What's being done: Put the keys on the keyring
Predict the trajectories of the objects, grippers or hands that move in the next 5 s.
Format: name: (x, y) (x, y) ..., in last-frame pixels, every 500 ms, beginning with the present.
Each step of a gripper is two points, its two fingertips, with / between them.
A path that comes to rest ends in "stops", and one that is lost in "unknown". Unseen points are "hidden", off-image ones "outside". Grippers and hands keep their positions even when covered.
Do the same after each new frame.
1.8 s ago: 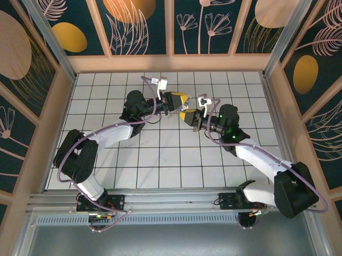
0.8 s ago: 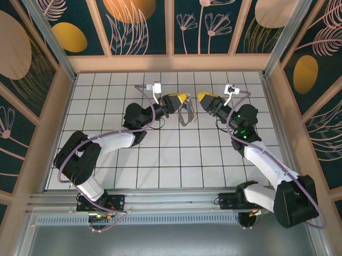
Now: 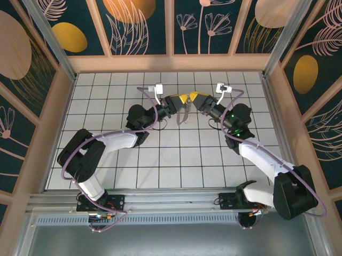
robot's left gripper: (187, 96)/(187, 96) (187, 96)/(187, 96) (187, 95)/(188, 95) (177, 81)/(183, 86) (184, 91)/(188, 96) (186, 93)/(189, 97) (188, 94)/(188, 94) (186, 95)/(187, 95) (184, 91)/(185, 92) (186, 92)/(186, 92) (187, 93)/(187, 93)
robot's right gripper: (192, 93)/(193, 93) (191, 94)/(191, 94) (191, 95)/(191, 94) (195, 88)/(195, 88) (192, 92)/(192, 92) (190, 94)/(190, 94) (189, 94)/(189, 94) (195, 91)/(198, 89) (203, 102)/(207, 101) (192, 108)/(198, 106) (188, 103)/(192, 101)

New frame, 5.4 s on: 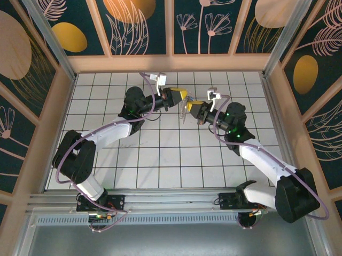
robot's left gripper: (186, 92)/(186, 92) (186, 92)/(186, 92) (185, 92)/(185, 92) (183, 90)/(183, 90) (185, 91)/(186, 91) (186, 92)/(186, 92) (187, 89)/(188, 91) (178, 82)/(183, 86) (185, 89)/(189, 94) (188, 92)/(189, 94) (189, 93)/(189, 93)
robot's right gripper: (188, 104)/(188, 104) (182, 106)/(182, 106) (191, 106)/(195, 104) (199, 96)/(202, 95) (191, 91)/(194, 90) (189, 93)/(190, 92) (190, 90)/(190, 90) (194, 92)/(194, 92) (191, 95)/(191, 95) stops

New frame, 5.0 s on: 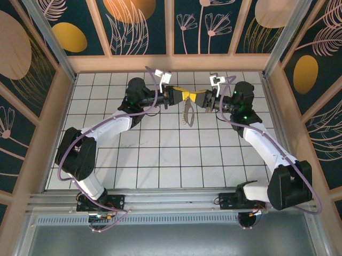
key with blue tag: (189, 105) (189, 105) (190, 104) (192, 104) (193, 104) (195, 104) (196, 103) (194, 99) stops
robot's right gripper: (191, 95)/(191, 95) (191, 95)/(191, 95) (202, 97)/(206, 94) (195, 113)/(201, 110) (189, 110)/(195, 106) (191, 107)/(192, 107) (194, 108)/(194, 108) (192, 104)/(192, 104) stops

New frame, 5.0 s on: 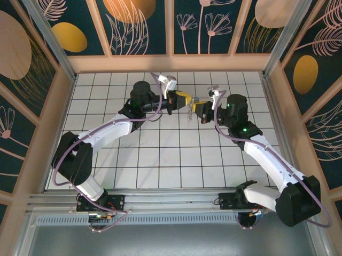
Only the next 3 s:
metal key holder with rings: (190, 113) hidden (192, 111) hidden (182, 116) stops
key with blue tag: (196, 99) (203, 100) (195, 93) (185, 102) (179, 133) stops
robot's left gripper: (191, 97)/(191, 98) (180, 91)/(187, 96) (168, 86)/(177, 90) (162, 87)/(173, 91) (161, 91)/(172, 94) (138, 101)/(155, 101) (90, 115)/(110, 109)
robot's right gripper: (194, 105)/(195, 104) (200, 105)/(200, 105) (192, 92)/(192, 92) (183, 107)/(184, 107) (173, 135)/(180, 136) (211, 104)/(227, 110) (240, 110)/(258, 118)

